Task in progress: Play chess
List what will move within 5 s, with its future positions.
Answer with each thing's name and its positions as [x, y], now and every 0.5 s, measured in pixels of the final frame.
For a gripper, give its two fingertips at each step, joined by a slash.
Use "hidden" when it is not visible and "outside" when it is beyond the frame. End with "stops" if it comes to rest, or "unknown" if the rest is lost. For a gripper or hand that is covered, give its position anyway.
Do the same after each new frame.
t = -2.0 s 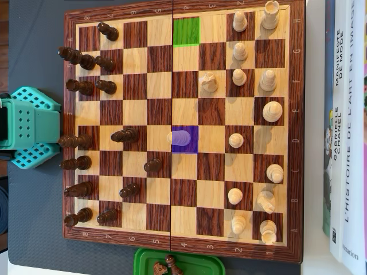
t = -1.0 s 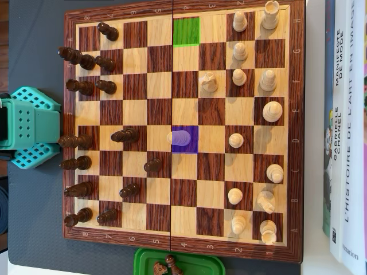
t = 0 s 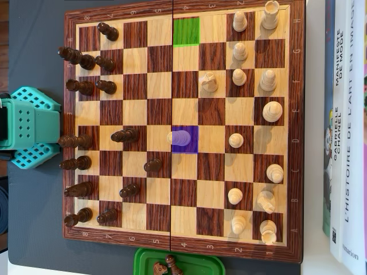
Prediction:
gripper: outside outside outside outside outside [123, 101]/[120, 132] [125, 99]/[126, 140] [99, 119]/[101, 164] [145, 122]/[149, 161] [168, 123]/[173, 160] [168, 126]/[172, 162]

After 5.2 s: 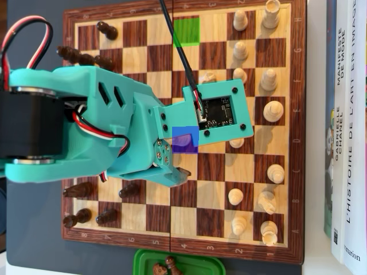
white chess queen: [179, 137] [180, 138] [180, 138] [181, 138] [180, 137] [177, 136] [169, 118] [159, 74] [155, 37] [170, 22] [181, 23]
gripper: [174, 126]/[178, 162] [173, 127]/[177, 163] [173, 127]/[177, 163] [173, 127]/[175, 145] [173, 127]/[174, 137] [172, 127]/[173, 132] [163, 111]/[164, 116] [149, 65]/[151, 70] [143, 26]/[146, 30] [160, 3]/[162, 7] [171, 11]/[173, 16]

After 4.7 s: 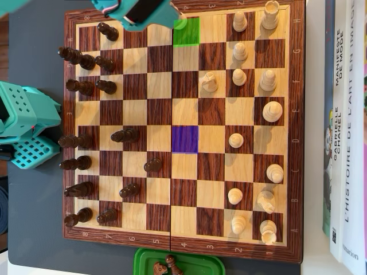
white chess queen: [176, 18] [183, 25] stops
gripper: [163, 3]/[166, 7] [172, 14]/[174, 18] [171, 12]/[173, 16] [169, 16]/[171, 20] [169, 16]/[171, 20] [172, 10]/[179, 22] outside/[182, 12] outside [185, 26]/[190, 52] [184, 66]/[186, 102] [53, 27]/[54, 84]

